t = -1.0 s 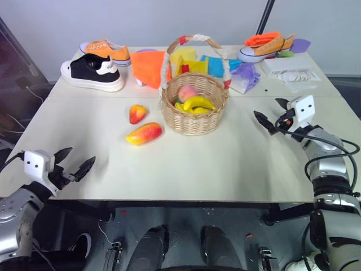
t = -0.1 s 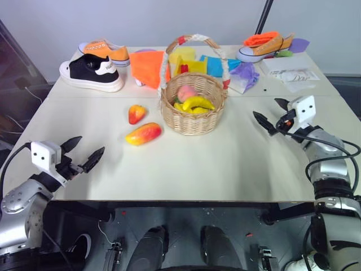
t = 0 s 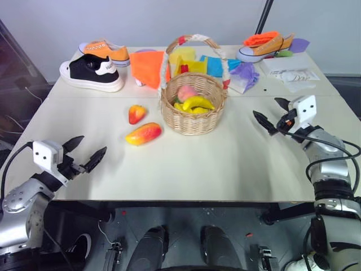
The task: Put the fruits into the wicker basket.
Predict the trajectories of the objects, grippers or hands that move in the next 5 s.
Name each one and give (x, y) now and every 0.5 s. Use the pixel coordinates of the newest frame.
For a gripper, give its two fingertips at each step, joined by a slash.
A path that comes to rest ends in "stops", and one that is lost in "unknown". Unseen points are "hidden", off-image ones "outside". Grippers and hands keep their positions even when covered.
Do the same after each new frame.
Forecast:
large red-yellow mango: (144, 134) (144, 134) (144, 134) (144, 134) (145, 133) (159, 112) (194, 76) (181, 89) stops
left gripper: (85, 135)/(107, 146) (113, 123)/(133, 136) (138, 115)/(155, 129) (146, 123)/(160, 139) (146, 123)/(157, 136) (155, 102)/(169, 111) (189, 67)/(205, 75) (178, 68)/(201, 79) (109, 102)/(132, 108) (111, 106)/(133, 111) (126, 98)/(147, 102)
right gripper: (274, 98)/(253, 110) (239, 114)/(224, 134) (213, 124)/(202, 151) (212, 121)/(200, 148) (213, 121)/(201, 148) (218, 109)/(204, 135) (240, 81)/(217, 104) (239, 84)/(217, 107) (217, 111)/(203, 138) (210, 122)/(199, 150) (207, 117)/(195, 145)

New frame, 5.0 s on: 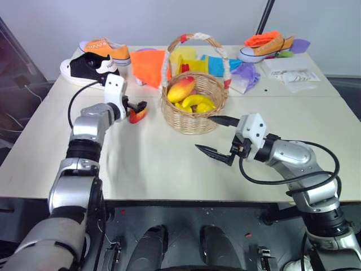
large red-yellow mango: (183, 89) (183, 89) (183, 89) (183, 89) (183, 89) (183, 89) (185, 88) (195, 84) (206, 80) (264, 83) (319, 89)
small red-yellow fruit: (138, 114) (137, 113) (136, 94) (155, 88) (176, 99) hidden hidden hidden hidden hidden hidden
wicker basket: (194, 97) (194, 97) (194, 97) (194, 97) (194, 97) (194, 97) (196, 97) (207, 95) (217, 93) (272, 98) (317, 105)
left gripper: (126, 98)/(147, 102) (131, 106)/(145, 110) (128, 88)/(146, 93) (151, 73)/(172, 80) (178, 69)/(201, 80) (159, 91)/(181, 106) (123, 117)/(145, 133) (126, 116)/(146, 132) (130, 116)/(148, 132) (146, 111)/(162, 130) (160, 108)/(173, 128)
right gripper: (207, 117)/(195, 145) (209, 116)/(196, 143) (225, 101)/(207, 125) (241, 87)/(218, 107) (240, 89)/(217, 108) (241, 83)/(217, 100) (244, 73)/(220, 85) (252, 76)/(235, 83) (261, 79)/(250, 81) (314, 90)/(309, 91) (356, 104)/(352, 104)

